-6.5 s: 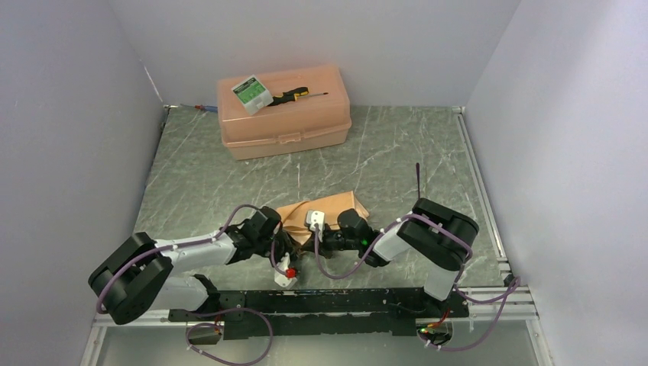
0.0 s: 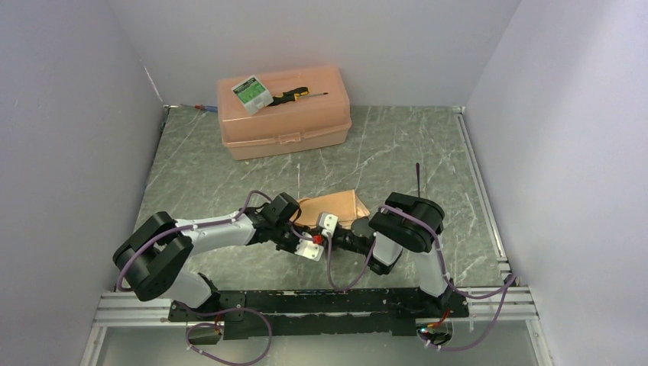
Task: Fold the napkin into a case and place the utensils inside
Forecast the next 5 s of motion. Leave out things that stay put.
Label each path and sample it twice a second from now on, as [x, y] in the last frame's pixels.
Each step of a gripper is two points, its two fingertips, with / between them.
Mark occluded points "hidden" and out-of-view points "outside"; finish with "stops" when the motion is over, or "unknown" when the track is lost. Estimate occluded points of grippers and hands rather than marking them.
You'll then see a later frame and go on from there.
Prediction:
peach cloth napkin: [323, 212] [323, 212] [323, 212] [323, 212] [325, 210] [325, 210] [325, 210] [322, 212] [318, 215] [315, 222] [312, 228]
robot's left gripper: [304, 246]/[304, 246] [302, 239]/[302, 239] [300, 244]/[297, 250] [307, 239]/[305, 244] [306, 241]/[306, 241] [301, 236]/[301, 236] [301, 237]/[301, 237] [299, 237]/[299, 237] [293, 241]/[293, 241] [301, 217]/[301, 217] [298, 222]/[298, 222]
robot's right gripper: [306, 231]/[306, 231] [305, 234]/[305, 233] [304, 234]/[304, 234] [305, 235]/[305, 234] [307, 232]/[307, 232] [308, 239]/[310, 232] [303, 236]/[306, 227] [305, 240]/[309, 227] [302, 235]/[308, 223] [297, 253]/[301, 234] [298, 256]/[302, 236]

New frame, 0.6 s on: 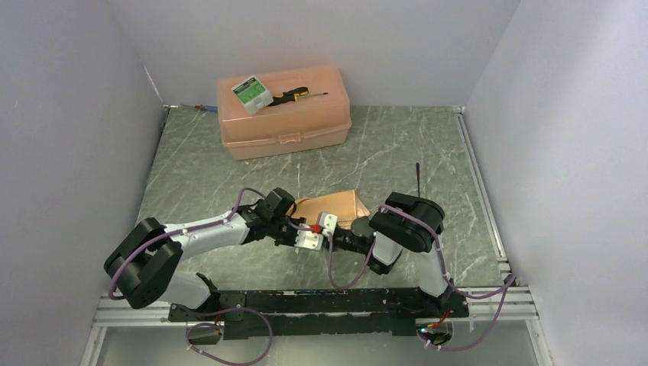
peach cloth napkin: [323, 212] [323, 212] [323, 212] [325, 210] [325, 210] [324, 211] [321, 212] [318, 217] [314, 224] [312, 228] [311, 228]
robot's left gripper: [302, 238]/[302, 238] [301, 242]/[298, 249] [307, 241]/[306, 243] [305, 240]/[305, 240] [301, 236]/[301, 236] [300, 237]/[300, 237] [299, 237]/[299, 237] [292, 241]/[292, 241] [301, 217]/[301, 217] [295, 220]/[295, 220] [280, 213]/[285, 223]
robot's right gripper: [304, 234]/[304, 234] [304, 234]/[304, 234] [306, 234]/[306, 234] [309, 233]/[309, 232] [307, 240]/[309, 232] [303, 235]/[306, 226] [304, 240]/[309, 227] [302, 236]/[308, 223] [298, 252]/[302, 233] [298, 258]/[301, 238] [294, 252]/[296, 238]

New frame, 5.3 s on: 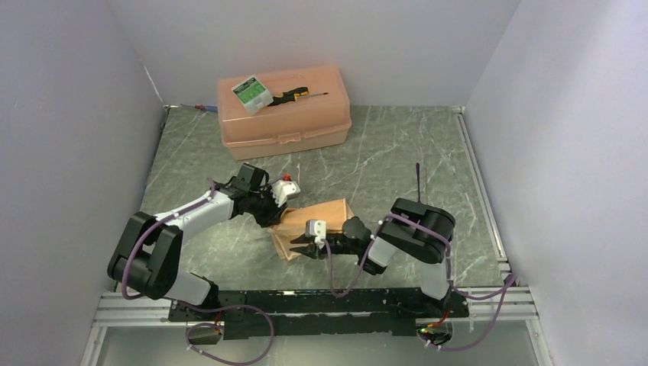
robot's left gripper: [278, 218]/[280, 223] [279, 231]/[279, 231] [275, 220]/[279, 236] [266, 216]/[271, 240] [274, 223]/[274, 237] [273, 231]/[273, 231] [271, 216]/[271, 217] [275, 218]/[275, 218] [273, 217]/[272, 227] [272, 220]/[271, 232] [271, 222]/[270, 233]

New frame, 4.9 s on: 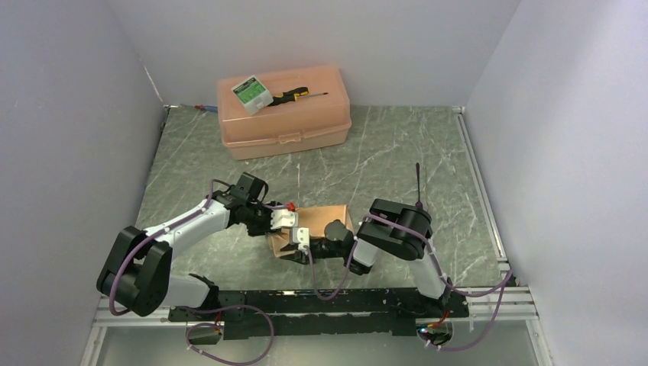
peach cloth napkin: [310, 230] [310, 230] [310, 230] [313, 222] [317, 213] [318, 212] [318, 212] [319, 212] [318, 212] stops
robot's left gripper: [271, 222]/[271, 233] [269, 215]/[268, 242] [271, 204]/[272, 232] [271, 218]/[267, 246] [273, 213]/[270, 241] [275, 200]/[276, 224] [277, 200]/[278, 224] [282, 201]/[282, 226] [283, 201]/[283, 227] [281, 207]/[280, 232] [280, 208]/[279, 235]
robot's right gripper: [280, 257]/[280, 251] [276, 252]/[276, 251] [276, 251]/[276, 251] [286, 235]/[286, 235] [285, 234]/[286, 234] [286, 234]/[286, 233] [286, 234]/[286, 233] [287, 234]/[287, 233] [287, 233]/[287, 232] [284, 227]/[285, 227] [279, 231]/[279, 231]

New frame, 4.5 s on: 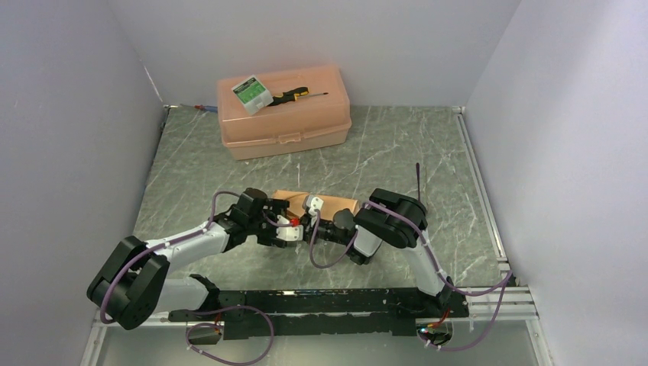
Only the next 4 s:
robot's left gripper: [281, 207]/[280, 232] [280, 208]/[279, 235] [277, 213]/[275, 241] [283, 227]/[274, 247] [287, 224]/[279, 239] [283, 233]/[282, 235] [283, 234]/[283, 234] [284, 230]/[284, 230] [282, 229]/[282, 229]
robot's right gripper: [284, 227]/[285, 227] [279, 231]/[280, 231] [280, 234]/[281, 233] [280, 234]/[281, 233] [282, 234]/[282, 233] [285, 237]/[287, 233] [291, 235]/[294, 226] [292, 243]/[294, 228] [285, 241]/[289, 224]

